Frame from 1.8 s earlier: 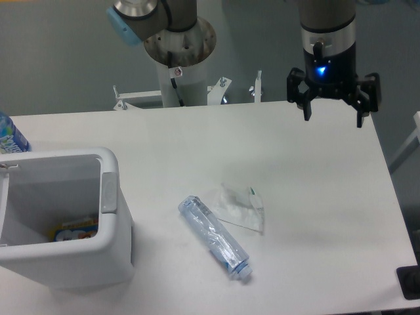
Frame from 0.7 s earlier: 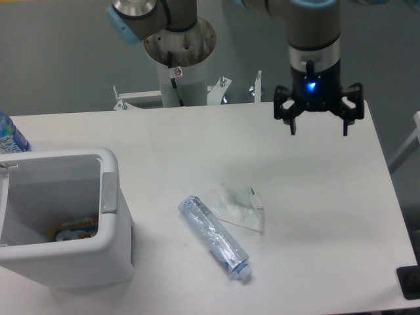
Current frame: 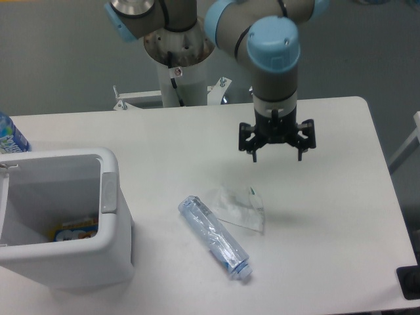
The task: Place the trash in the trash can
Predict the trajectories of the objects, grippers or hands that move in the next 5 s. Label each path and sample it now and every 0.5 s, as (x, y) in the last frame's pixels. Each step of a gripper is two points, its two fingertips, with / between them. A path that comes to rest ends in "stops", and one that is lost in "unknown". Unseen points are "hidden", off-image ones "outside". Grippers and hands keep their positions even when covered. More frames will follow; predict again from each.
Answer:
white plastic wrapper: (240, 208) (240, 208) (240, 208) (240, 208) (240, 209) (239, 210) (238, 212) (278, 207) (283, 214) (255, 211) (162, 214)
gripper: (297, 158)/(256, 159) (276, 173)/(239, 178) (266, 182)/(230, 188) (255, 184)/(221, 191) (252, 185)/(221, 191) (246, 186)/(234, 189) (243, 188)/(243, 188) (290, 179)/(290, 179) (295, 184)/(295, 184) (269, 187)/(269, 187) (185, 181)/(185, 181)

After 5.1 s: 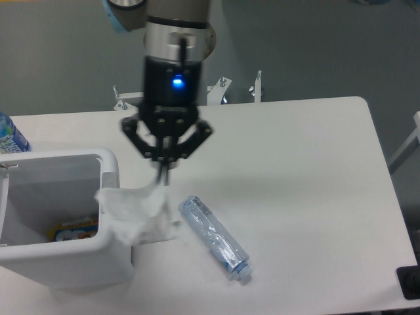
white plastic wrapper: (138, 215) (55, 211) (45, 206) (34, 201) (37, 203) (39, 205) (79, 225) (77, 230) stops
gripper: (158, 184)/(158, 184) (85, 184)/(84, 184) (62, 177)/(62, 177) (67, 182)/(65, 182) (70, 187)/(69, 186) (74, 189)/(71, 188) (91, 191)/(52, 172) (90, 187)/(46, 167) (179, 184)/(122, 179) (261, 192)/(212, 200) (299, 212)/(261, 226)

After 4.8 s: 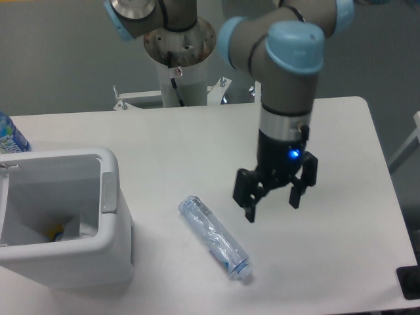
clear plastic bottle: (215, 238) (215, 238) (215, 238) (215, 238) (215, 238) (215, 238) (215, 237) (217, 234) (219, 232) (221, 232) (225, 232)
gripper: (291, 205)/(250, 218) (303, 226)/(268, 241) (298, 244)/(266, 259) (293, 250)/(263, 270) (283, 258)/(252, 278) (268, 264)/(237, 284) (262, 271)/(239, 285) (257, 273)/(243, 281) (256, 273)/(244, 280) (257, 273)/(245, 280) (261, 274)/(250, 281)

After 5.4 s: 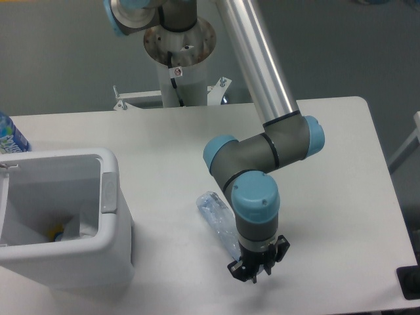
clear plastic bottle: (229, 233) (240, 236) (243, 238) (245, 241) (246, 244) (248, 246) (256, 250) (257, 245) (247, 228) (214, 201) (143, 177)
gripper: (267, 273)/(256, 279) (280, 271)/(268, 278) (280, 271)/(271, 276) (284, 269)/(274, 274) (282, 267)/(272, 273) (285, 262)/(274, 268) (306, 268)/(294, 274) (304, 249)/(291, 255) (299, 222)/(283, 226) (261, 176)/(243, 179) (160, 152)/(138, 151)

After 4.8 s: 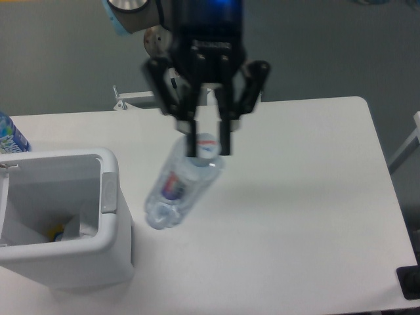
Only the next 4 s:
clear plastic bottle: (184, 182) (93, 171) (57, 169) (57, 185) (59, 200) (64, 217) (52, 225) stops
gripper: (215, 154)/(195, 155) (98, 149)/(75, 147) (62, 160)/(41, 157) (61, 192)/(42, 189) (64, 215)/(47, 213) (61, 213)/(31, 209) (73, 206)/(12, 196) (190, 205)/(133, 210) (269, 181)/(217, 190)

